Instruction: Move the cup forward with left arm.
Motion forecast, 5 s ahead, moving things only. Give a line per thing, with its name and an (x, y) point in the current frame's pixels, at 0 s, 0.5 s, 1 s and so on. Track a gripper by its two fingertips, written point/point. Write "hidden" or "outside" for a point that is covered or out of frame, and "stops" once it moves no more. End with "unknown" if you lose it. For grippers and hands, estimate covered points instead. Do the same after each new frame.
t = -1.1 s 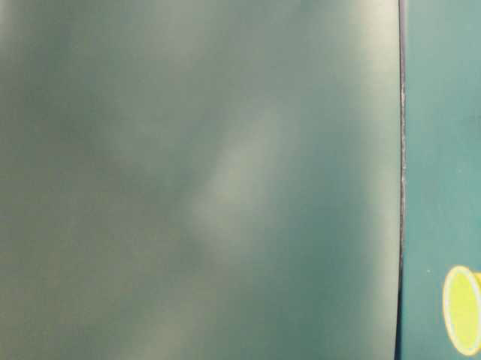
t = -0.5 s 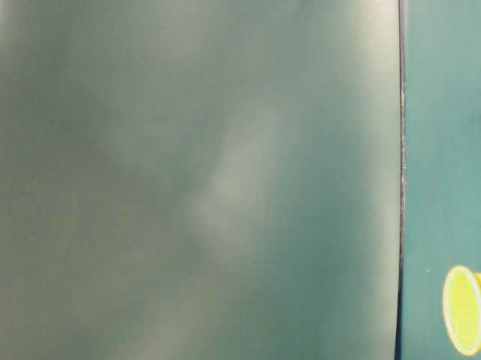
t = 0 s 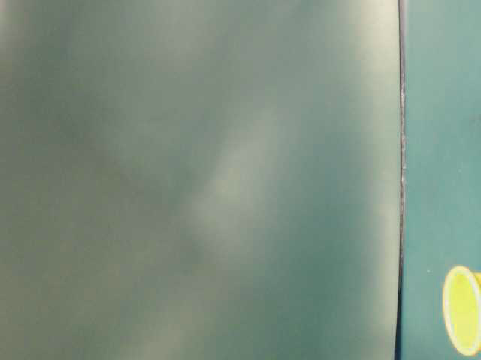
black robot gripper: outside outside outside (446, 344)/(479, 358) (466, 320)/(479, 353) (473, 306)/(479, 344) (472, 305)/(479, 346) (471, 304)/(479, 348) (479, 335)/(479, 358) outside outside

